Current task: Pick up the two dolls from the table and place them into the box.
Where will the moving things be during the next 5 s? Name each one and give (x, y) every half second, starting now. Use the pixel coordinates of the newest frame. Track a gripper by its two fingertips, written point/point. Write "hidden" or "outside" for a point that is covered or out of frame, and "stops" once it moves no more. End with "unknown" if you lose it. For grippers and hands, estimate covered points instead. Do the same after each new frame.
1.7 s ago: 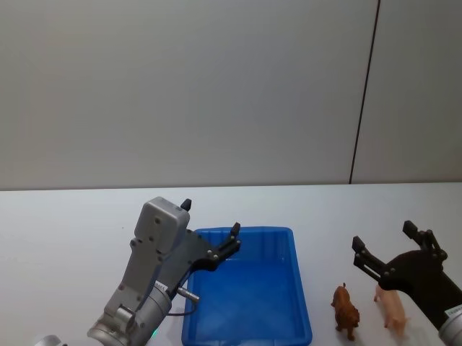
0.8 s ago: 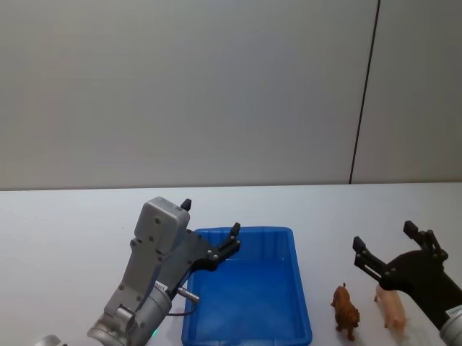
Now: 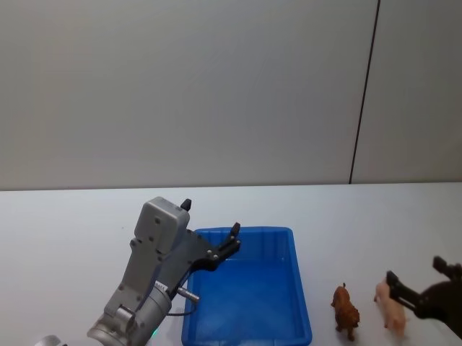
pink toy pig: (391, 309) (392, 308) (394, 307) (391, 304) (388, 285) (372, 250) (319, 240) (280, 261) (247, 288) (214, 314) (214, 314)
robot's right gripper: (390, 277)/(434, 263) (394, 307)/(436, 294) (382, 318)/(421, 306) (380, 314)/(402, 307) (384, 296)/(399, 291) (367, 256)/(382, 250) (313, 247)/(326, 240) (264, 266)/(289, 249) (269, 268)/(304, 244) (305, 278)/(343, 256) (323, 303)/(362, 284)

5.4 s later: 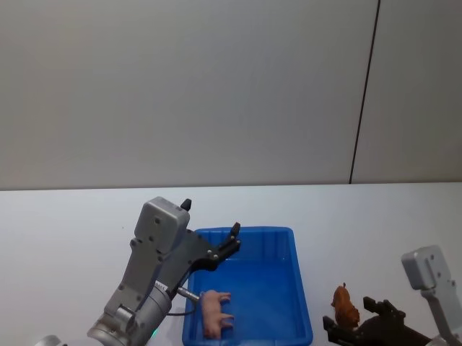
brown toy lion: (346, 311) (346, 311) (344, 287) (326, 260) (275, 264) (238, 300) stops
robot's left gripper: (187, 201)/(234, 224) (187, 201)/(234, 224) (187, 201)/(234, 224) (187, 201)/(234, 224) (187, 201)/(234, 224) (187, 201)/(234, 224) (187, 201)/(234, 224) (181, 205)/(228, 228) (149, 235)/(196, 256) (121, 274)/(168, 291) (110, 301)/(156, 315)
robot's right gripper: (326, 323)/(364, 303) (337, 322)/(361, 310) (346, 306)/(363, 297) (324, 263)/(341, 254) (278, 255)/(298, 242) (267, 263)/(302, 239) (303, 267)/(340, 243) (325, 272)/(362, 248) (332, 273)/(369, 250) stops

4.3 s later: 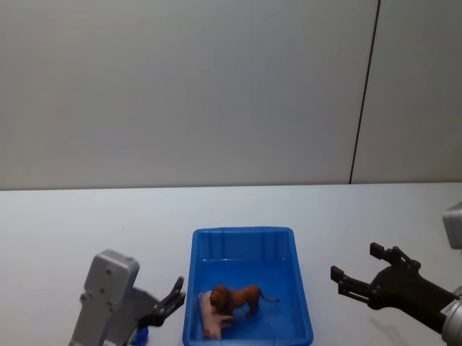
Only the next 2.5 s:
round blue toy: (133, 332) (133, 332) (133, 332) (133, 332) (137, 312) (169, 275)
robot's left gripper: (130, 261)/(178, 279) (111, 293)/(158, 308) (111, 310)/(157, 323) (120, 320)/(152, 329) (123, 306)/(145, 313) (160, 260)/(178, 267)

